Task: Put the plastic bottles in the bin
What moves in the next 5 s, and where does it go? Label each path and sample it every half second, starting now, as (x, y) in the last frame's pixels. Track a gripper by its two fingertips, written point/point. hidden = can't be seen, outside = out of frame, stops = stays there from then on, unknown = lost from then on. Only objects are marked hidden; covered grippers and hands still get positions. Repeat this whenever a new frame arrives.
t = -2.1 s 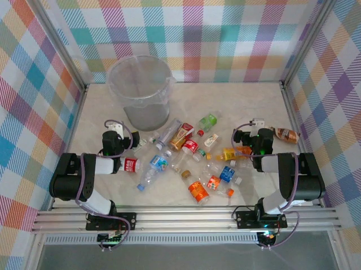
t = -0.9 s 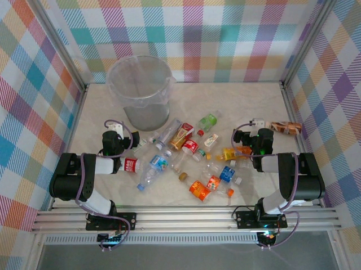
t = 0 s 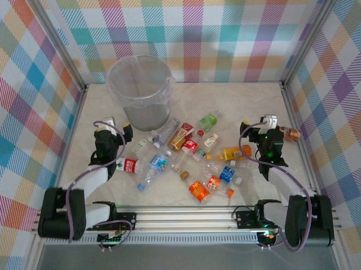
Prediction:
brown coffee bottle: (284, 133) (285, 129) (284, 129) (283, 130) (283, 130) (283, 132) (283, 132) (281, 131) (271, 123) (261, 109) (241, 101)
robot's left gripper: (106, 128)/(126, 125) (110, 117)/(130, 114) (143, 114)/(161, 118) (149, 121)/(166, 125) (150, 121)/(167, 126) (151, 122)/(169, 127) (152, 122)/(170, 127) (153, 123)/(170, 128) (154, 109)/(171, 116) (167, 98)/(183, 105) (174, 108)/(188, 114)
robot's right gripper: (246, 121)/(267, 123) (259, 108)/(279, 116) (277, 122)/(289, 139) (284, 132)/(289, 151) (285, 133)/(288, 152) (286, 127)/(290, 145) (285, 129)/(288, 145) (284, 129)/(287, 140) (269, 120)/(276, 129) (260, 105)/(270, 111) (237, 93)/(249, 96)

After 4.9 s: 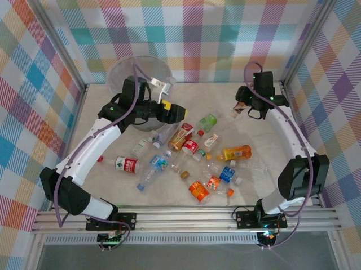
brown coffee bottle: (245, 101) (221, 100) (209, 99) (203, 99) (202, 99) (201, 100) (200, 101) (199, 101) (197, 101) stops
robot's left gripper: (173, 106)/(187, 112) (184, 115)/(197, 121) (184, 115)/(197, 122) (189, 116)/(198, 122) (192, 118)/(199, 123) (193, 120)/(199, 124) (193, 121)/(198, 124) (192, 121)/(198, 125) (194, 122)/(198, 125) stops
robot's right gripper: (241, 94)/(253, 98) (217, 94)/(229, 96) (200, 94)/(213, 95) (195, 95)/(207, 96) (194, 94)/(206, 95) (194, 95)/(206, 96) (193, 97)/(205, 98) (191, 98)/(203, 99) (188, 99)/(199, 100) (186, 98)/(202, 101) (197, 96)/(215, 99)

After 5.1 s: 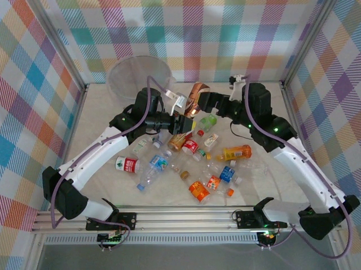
brown coffee bottle: (195, 100) (185, 83) (163, 66) (151, 64) (150, 70) hidden hidden hidden hidden hidden hidden
robot's left gripper: (191, 122)/(195, 124) (180, 101)/(187, 104) (153, 85)/(161, 86) (144, 84)/(151, 85) (143, 89)/(151, 90) (143, 89)/(152, 90) (140, 81)/(153, 81) (147, 87)/(167, 90) (180, 113)/(192, 122) (191, 127)/(203, 139) (192, 127)/(204, 140)
robot's right gripper: (200, 96)/(219, 98) (211, 113)/(230, 110) (212, 127)/(231, 121) (212, 131)/(230, 125) (210, 131)/(228, 126) (211, 130)/(230, 125) (213, 132)/(233, 129) (220, 131)/(240, 132) (229, 140)/(247, 146) (246, 154)/(262, 168) (247, 161)/(258, 180)

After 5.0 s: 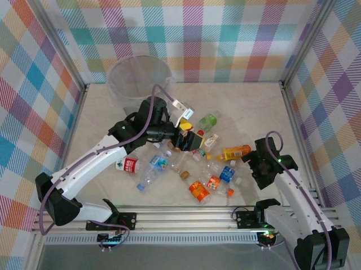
clear unlabeled bottle with white cap: (250, 167) (250, 165) (251, 164) (251, 163) (254, 161) (271, 150) (261, 139) (234, 128) (210, 130) (200, 128) (199, 127)
robot's left gripper: (192, 127)/(204, 140) (193, 129)/(205, 143) (194, 130)/(205, 144) (195, 132)/(206, 147) (195, 132)/(206, 147) (195, 133)/(206, 148) (195, 134)/(206, 149) (195, 134)/(206, 147) (195, 133)/(207, 145) (195, 132)/(204, 140) (196, 134)/(203, 140)
robot's right gripper: (247, 161)/(258, 180) (252, 158)/(257, 176) (255, 155)/(259, 174) (256, 155)/(259, 170) (259, 156)/(262, 169) (277, 145)/(281, 157) (275, 126)/(283, 137) (234, 112)/(243, 119) (207, 114)/(214, 120) (198, 116)/(205, 120) (195, 115)/(206, 121)

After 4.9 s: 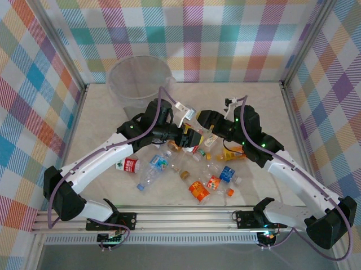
clear unlabeled bottle with white cap: (199, 128) (197, 123) (195, 115) (171, 82) (144, 67) (144, 70) (143, 73) hidden hidden hidden hidden
robot's left gripper: (195, 133)/(203, 139) (194, 129)/(201, 136) (188, 120)/(196, 127) (163, 89)/(174, 94) (143, 77)/(155, 79) (138, 75)/(149, 77) (141, 85)/(152, 86) (141, 87)/(152, 88) (140, 87)/(154, 88) (139, 83)/(155, 83) (134, 70)/(154, 70)
robot's right gripper: (197, 115)/(205, 120) (202, 113)/(214, 120) (208, 117)/(225, 118) (213, 130)/(230, 124) (221, 143)/(236, 135) (219, 149)/(234, 142) (218, 149)/(234, 144) (216, 149)/(232, 145) (216, 149)/(232, 145) (218, 147)/(235, 145) (222, 149)/(241, 150)

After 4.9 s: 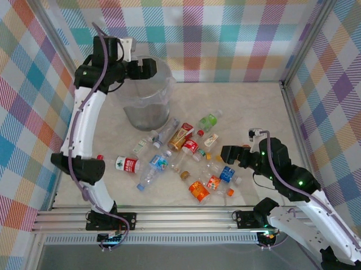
orange-label bottle with gold cap: (197, 188) (197, 188) (197, 188) (197, 188) (197, 188) (197, 188) (196, 189) (195, 189) (196, 189) (196, 186) (194, 172)
robot's left gripper: (132, 67)/(153, 67) (165, 102)/(179, 106) (181, 119)/(194, 124) (182, 119)/(195, 126) (180, 116)/(193, 124) (182, 118)/(194, 127) (182, 119)/(195, 128) (182, 120)/(194, 129) (182, 120)/(194, 129) (183, 120)/(195, 129) (181, 115)/(195, 120)
robot's right gripper: (222, 148)/(241, 149) (219, 159)/(237, 161) (217, 176)/(231, 178) (210, 184)/(224, 183) (199, 191)/(212, 187) (197, 197)/(210, 190) (193, 200)/(206, 192) (192, 199)/(205, 192) (193, 202)/(205, 195) (194, 200)/(205, 194) (192, 188)/(203, 183)

